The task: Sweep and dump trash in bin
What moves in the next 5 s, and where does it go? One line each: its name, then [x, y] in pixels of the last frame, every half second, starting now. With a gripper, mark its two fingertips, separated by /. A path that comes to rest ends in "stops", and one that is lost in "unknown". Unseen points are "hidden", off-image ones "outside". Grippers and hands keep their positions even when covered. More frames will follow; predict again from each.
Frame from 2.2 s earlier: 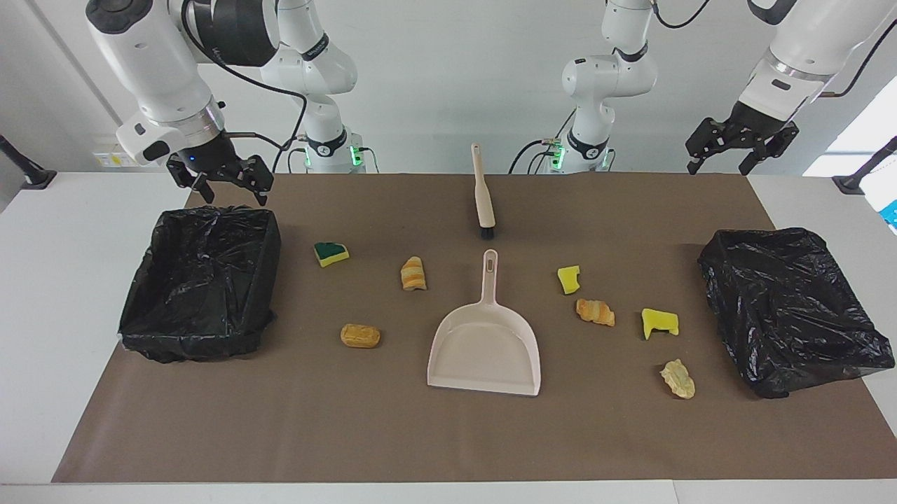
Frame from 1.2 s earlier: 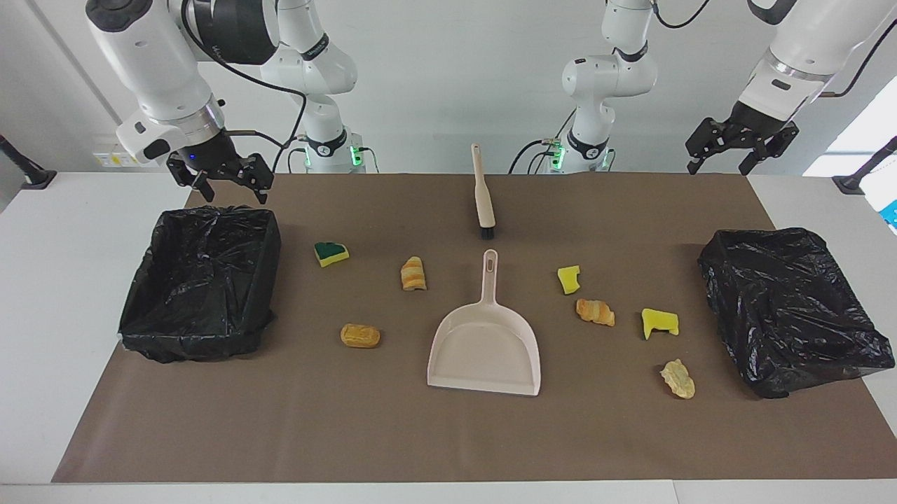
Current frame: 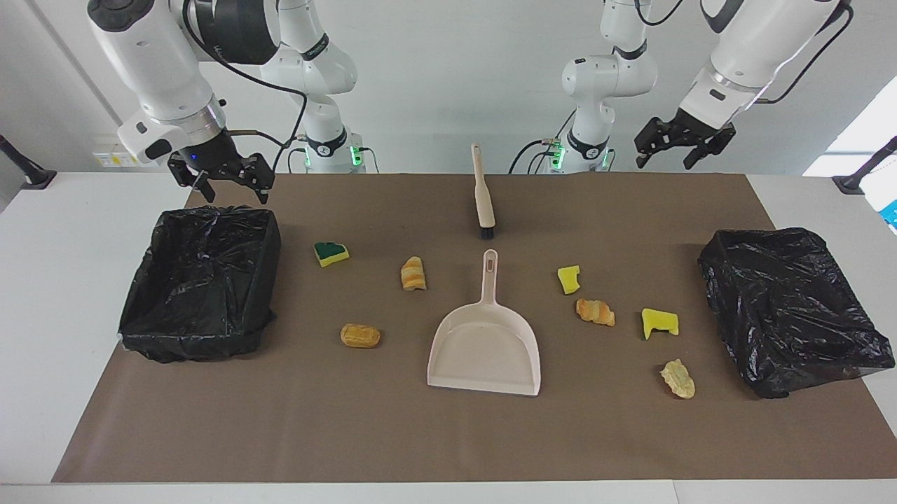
beige hand brush with black bristles: [484, 197] [484, 197] [484, 197] [484, 197] [484, 197] [484, 197] [484, 197] [484, 199] [516, 203] [586, 211] [651, 225]
robot's left gripper: [604, 155]/[646, 156] [517, 157]/[555, 155] [467, 171]/[500, 167] [462, 170]/[494, 165] [460, 164]/[491, 161] [457, 166]/[489, 164] [463, 169]/[484, 167] [472, 173]/[481, 172] [497, 174]/[506, 172] [570, 168]/[581, 166] [660, 192]/[671, 191]
robot's right gripper: [222, 204]/[270, 205] [260, 244]/[307, 241] [321, 273]/[366, 271] [332, 279]/[375, 277] [332, 279]/[375, 277] [332, 279]/[375, 277] [332, 279]/[375, 277] [333, 279]/[377, 276] [357, 281]/[400, 279] [426, 276]/[467, 278] [475, 280]/[515, 281]

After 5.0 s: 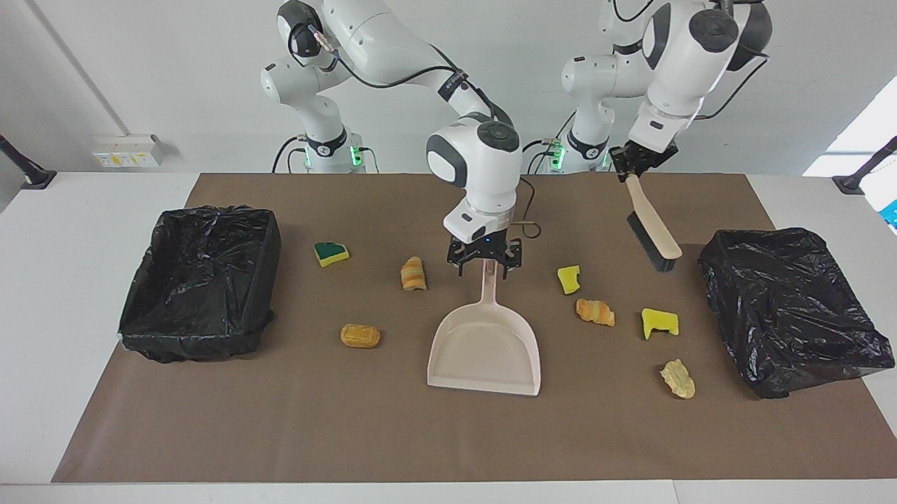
beige dustpan: [485, 340] [485, 340] [485, 340] [485, 340] [486, 343] [487, 345] [470, 332] [464, 308] [472, 296] [477, 292] [478, 291]
beige hand brush with black bristles: [649, 223] [693, 270] [719, 292] [721, 309] [708, 318] [686, 318] [625, 290] [695, 313] [681, 335] [653, 331] [605, 307]
long orange croissant piece: [594, 312] [594, 312] [594, 312] [594, 312] [594, 312] [593, 312] [565, 308] [565, 308] [565, 308] [565, 308] [540, 298]
large notched yellow sponge piece: [659, 322] [659, 322] [659, 322] [659, 322] [658, 322] [654, 322] [593, 316] [593, 316] [593, 316] [593, 316] [567, 303]
pale torn bread piece: [678, 378] [678, 378] [678, 378] [678, 378] [678, 378] [678, 378] [674, 375] [674, 375] [670, 375] [646, 369] [596, 344]
robot's left gripper: [656, 190]/[667, 189] [679, 231]/[691, 230] [692, 247]/[705, 245] [697, 263]/[710, 261] [681, 277]/[693, 276] [634, 267]/[645, 266] [604, 238]/[615, 237] [667, 270]/[678, 268] [659, 295]/[670, 293] [619, 282]/[630, 281] [578, 247]/[588, 247]
robot's right gripper: [474, 279]/[514, 281] [481, 284]/[512, 285] [477, 286]/[501, 288] [478, 287]/[498, 288] [480, 288]/[494, 288] [453, 292]/[466, 289] [421, 290]/[430, 282] [413, 289]/[417, 278] [423, 282]/[425, 271] stops

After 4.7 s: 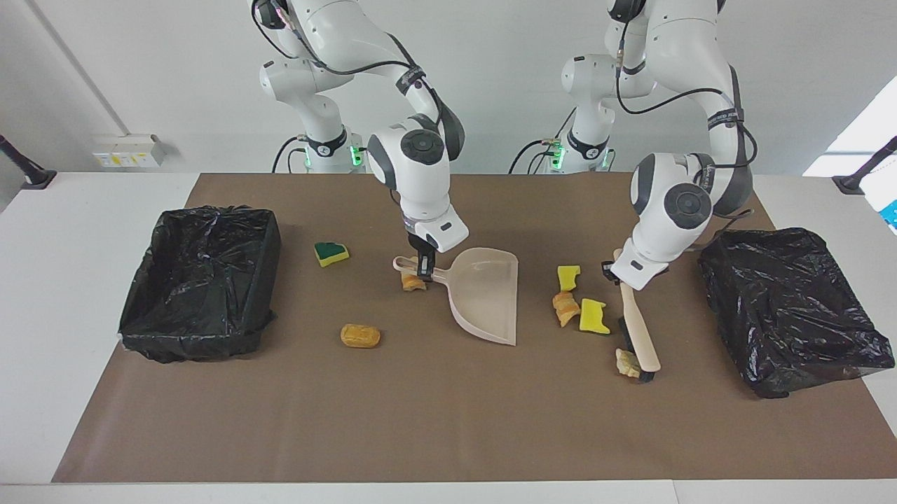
beige hand brush with black bristles: [636, 325] [574, 291] [534, 269] [541, 258] [558, 239] [554, 232] [538, 245] [518, 252] [546, 267] [545, 273] [535, 271]
small yellow sponge piece: [568, 277] [556, 271] [544, 268] [537, 267] [537, 267] [537, 267] [529, 277] [512, 285] [515, 297] stops
long orange croissant piece: [565, 308] [516, 287] [485, 277] [476, 276] [476, 276] [476, 276] [476, 276] [473, 276] [459, 273] [466, 271] [471, 270]
large notched yellow sponge piece: [593, 316] [542, 290] [511, 276] [503, 275] [503, 276] [503, 276] [503, 276] [494, 280] [481, 278] [488, 275] [493, 274]
pale torn bread piece: [629, 364] [564, 324] [520, 303] [509, 300] [510, 301] [510, 301] [510, 301] [506, 304] [495, 301] stops
robot's left gripper: [598, 263]/[609, 262] [551, 237]/[562, 237] [514, 226]/[524, 226] [539, 209]/[549, 209] [549, 199]/[558, 196] [518, 200]/[526, 197] [510, 213]/[518, 210] [489, 218]/[498, 216] [530, 230]/[540, 230] [527, 237]/[536, 237] [499, 225]/[509, 226]
robot's right gripper: [428, 281]/[429, 270] [427, 281]/[429, 270] [427, 281]/[429, 270] [427, 281]/[429, 270] [427, 281]/[429, 270] [427, 281]/[429, 270] [427, 281]/[429, 270] [425, 282]/[427, 271] [411, 285]/[412, 274] [424, 282]/[425, 271] [423, 283]/[424, 272]

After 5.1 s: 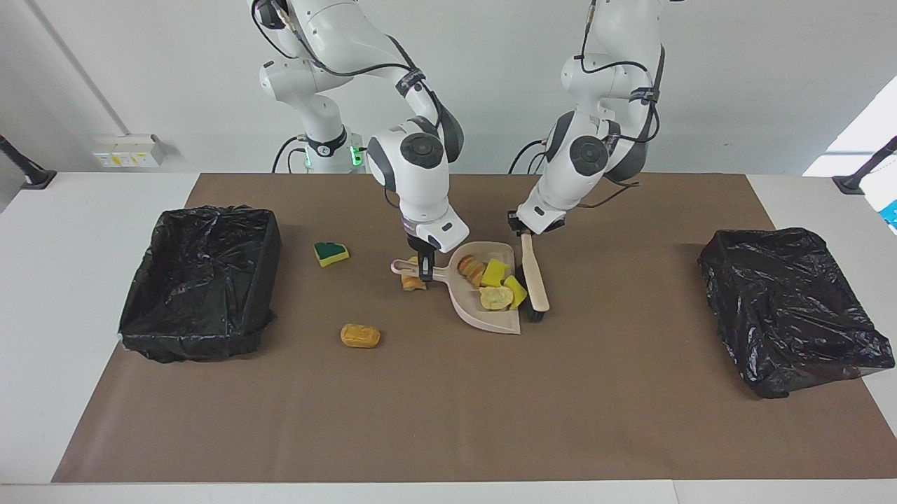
beige dustpan: [478, 286] [479, 289] [471, 293] [425, 295] [305, 293] [220, 277] [176, 255] [160, 241] [146, 235] [157, 230] [216, 244]
beige hand brush with black bristles: [533, 270] [517, 259] [562, 255] [555, 229] [495, 228] stops
small yellow sponge piece: [513, 291] [493, 296] [493, 304] [449, 308] [328, 308] [242, 295] [203, 275] [203, 272] [197, 279] [192, 283] hidden
long orange croissant piece: [471, 270] [466, 278] [459, 281] [415, 283] [301, 275] [216, 260] [181, 237] [190, 232] [213, 244] [232, 256] [233, 258]
large notched yellow sponge piece: [493, 274] [471, 292] [468, 296] [424, 298] [304, 294] [218, 278] [184, 257] [190, 250] [200, 253] [215, 251] [219, 251]
pale torn bread piece: [495, 297] [486, 314] [479, 319] [434, 326] [305, 325] [218, 310] [178, 287] [188, 287] [200, 309] stops
robot's left gripper: [499, 225]/[508, 226] [518, 221]/[528, 221] [556, 207]/[567, 207] [533, 187]/[543, 188] [482, 193]/[492, 193] [481, 191]/[490, 191] [479, 193]/[488, 193] [478, 196]/[487, 195] [473, 196]/[495, 195] [485, 206]/[519, 202] [580, 214]/[618, 210]
robot's right gripper: [423, 284]/[424, 273] [421, 288]/[422, 276] [416, 291]/[417, 280] [355, 290]/[357, 277] [241, 283]/[247, 270] [145, 263]/[152, 250] [99, 230]/[107, 218] [81, 212]/[89, 200] [58, 195]/[66, 182] [61, 180]/[68, 168] [154, 211]/[162, 200]

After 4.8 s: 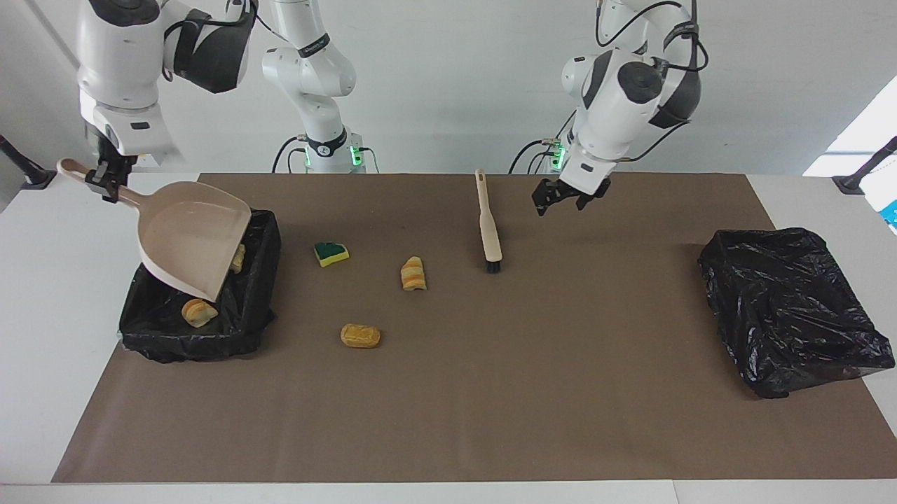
beige dustpan: [186, 234] [270, 262] [339, 302] [425, 337] [474, 338] [507, 343] stops
robot's left gripper: [543, 213]/[579, 208] [634, 211]/[673, 209] [675, 190]/[719, 189] [691, 180]/[738, 179] [691, 179]/[739, 177] [658, 204]/[703, 200] [598, 242]/[639, 235] [547, 271]/[588, 267] [500, 284]/[540, 280] [474, 283]/[511, 277] [478, 278]/[511, 273]
robot's right gripper: [109, 199]/[117, 187] [225, 231]/[236, 221] [310, 264]/[324, 257] [397, 276]/[411, 273] [482, 286]/[495, 285] [481, 286]/[509, 284] [478, 236]/[517, 234] [473, 209]/[508, 208] [469, 202]/[499, 202] [472, 203]/[494, 203] [480, 203]/[489, 203]

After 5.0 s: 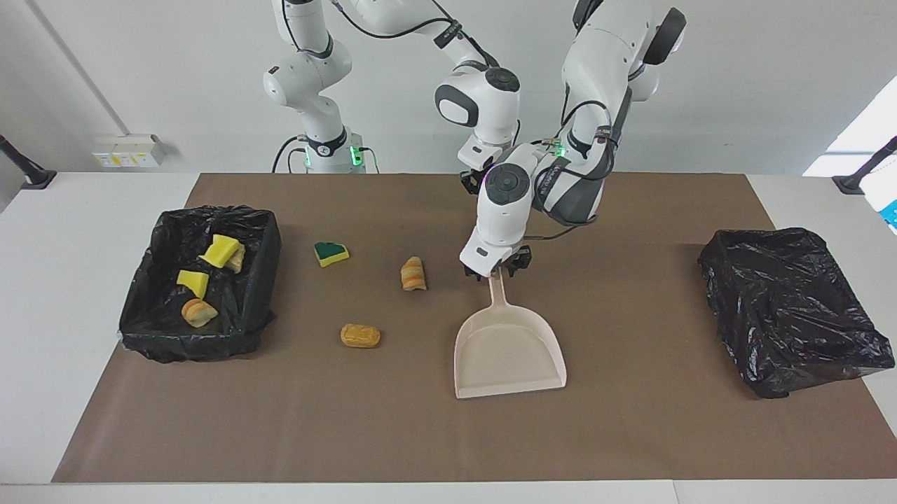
beige dustpan: [507, 343] [509, 344] [521, 349] [521, 319] [522, 290] [530, 280] [524, 276] [521, 280] [522, 279] [517, 271] [509, 272]
beige hand brush with black bristles: hidden hidden [410, 231] [370, 227] [333, 224] [322, 223] [321, 223] [314, 225] [303, 216] [316, 228] [356, 243]
green and yellow sponge piece: [331, 253] [331, 253] [331, 253] [330, 253] [328, 253] [317, 251] [318, 255] [320, 257] [321, 258] [336, 264] [376, 269]
robot's left gripper: [479, 278]/[509, 274] [493, 277]/[506, 275] [513, 280]/[526, 281] [553, 259]/[564, 267] [599, 243]/[606, 254] [597, 248]/[603, 259] [593, 251]/[599, 262] [589, 253]/[595, 263] [594, 254]/[598, 265] [589, 264]/[591, 275] [573, 257]/[575, 268]
robot's right gripper: [480, 203]/[489, 203] [452, 200]/[462, 200] [409, 201]/[419, 202] [373, 195]/[382, 199] [343, 191]/[351, 196] [337, 188]/[346, 192] [343, 193]/[352, 197] [329, 193]/[339, 196] [309, 178]/[318, 182] [323, 198]/[332, 201] [371, 219]/[380, 220]

